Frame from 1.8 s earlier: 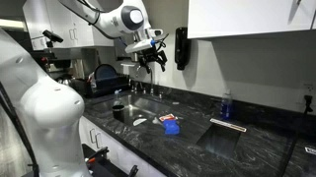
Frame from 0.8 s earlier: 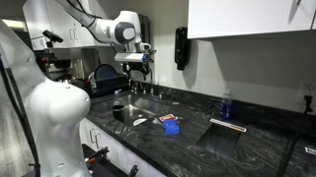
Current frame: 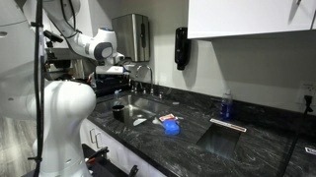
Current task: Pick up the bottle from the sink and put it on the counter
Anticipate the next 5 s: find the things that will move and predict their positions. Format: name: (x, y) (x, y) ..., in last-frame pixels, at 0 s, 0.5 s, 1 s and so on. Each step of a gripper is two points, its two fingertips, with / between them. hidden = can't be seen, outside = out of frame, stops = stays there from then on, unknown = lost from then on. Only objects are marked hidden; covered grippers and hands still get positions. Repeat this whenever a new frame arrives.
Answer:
gripper: (119, 84)/(106, 84) (117, 90)/(103, 91) (114, 95)/(100, 94) (117, 97)/(105, 97) (120, 94)/(108, 94) (116, 98)/(105, 97) (120, 100)/(109, 99) (120, 100)/(110, 100) (118, 101)/(113, 101) (115, 100)/(112, 100) (117, 93)/(114, 93)

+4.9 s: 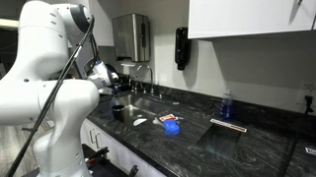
blue dish soap pump bottle: (116, 103) (123, 99) (129, 94) (135, 95) (141, 97) (147, 95) (154, 95) (162, 96) (169, 98) (175, 100) (178, 102)
gripper: (116, 96)/(113, 96) (120, 87)/(117, 87) (127, 81)/(124, 82) (136, 86)/(132, 86) (140, 94)/(137, 94) (146, 88)/(143, 88) (154, 86)/(151, 86) (161, 86)/(158, 86) (167, 88)/(164, 88) (178, 88)/(174, 88) (182, 90)/(178, 89)

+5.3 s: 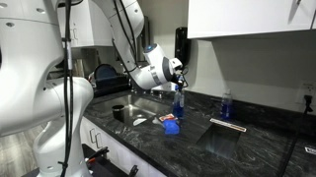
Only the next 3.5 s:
gripper: (180, 90)/(176, 90) (183, 89)/(179, 89) (185, 88)/(181, 89) (185, 93)/(180, 93) (185, 92)/(182, 92) (183, 85)/(173, 85) (169, 87)/(157, 87) (166, 88)/(154, 88)

